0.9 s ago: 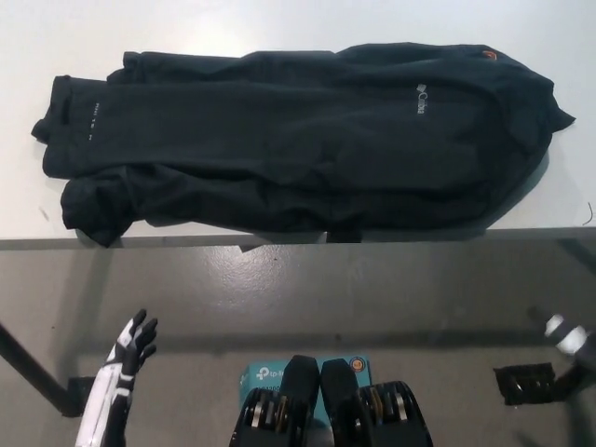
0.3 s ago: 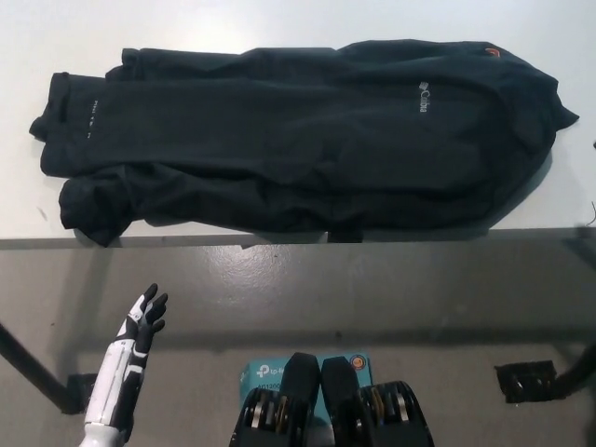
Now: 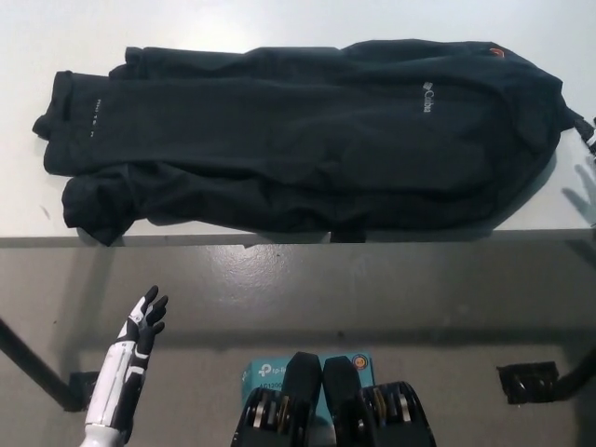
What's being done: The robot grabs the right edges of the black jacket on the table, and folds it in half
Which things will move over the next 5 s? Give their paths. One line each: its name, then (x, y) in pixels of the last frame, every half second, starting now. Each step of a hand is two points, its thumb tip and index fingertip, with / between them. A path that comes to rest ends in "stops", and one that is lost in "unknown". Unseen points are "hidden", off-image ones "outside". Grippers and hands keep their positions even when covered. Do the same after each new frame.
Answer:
black jacket: (307, 142) (307, 142) (307, 142) (306, 140) (302, 138) (298, 136) (311, 134) (346, 136) (326, 136) (266, 141) (246, 142)
right robot hand: (566, 112)/(594, 121) (543, 151)/(549, 169) (526, 156)/(529, 178) (508, 137)/(517, 159) (486, 121)/(499, 141) (474, 91)/(489, 111) (507, 75)/(523, 95) (570, 46)/(583, 67) (477, 6)/(495, 20) (301, 3)/(320, 11) (206, 111)/(199, 70)

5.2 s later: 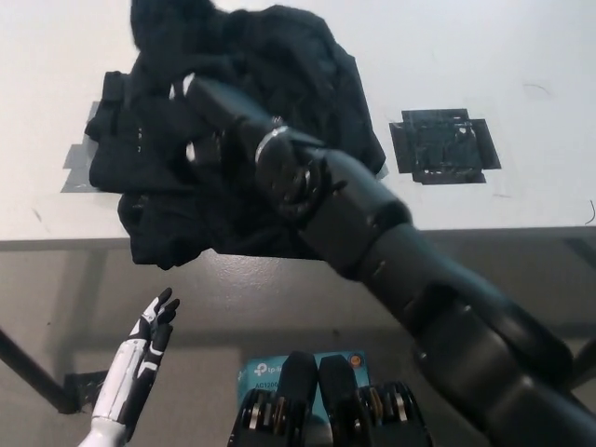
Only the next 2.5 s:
left robot hand: (170, 325)/(178, 301) (176, 322)/(183, 297) (186, 320)/(188, 292) (181, 311)/(189, 286) (178, 299)/(185, 276) (170, 277)/(175, 255)
right robot hand: (179, 153)/(162, 92) (191, 195)/(167, 122) (156, 119)/(117, 27) outside outside (517, 276)/(546, 164)

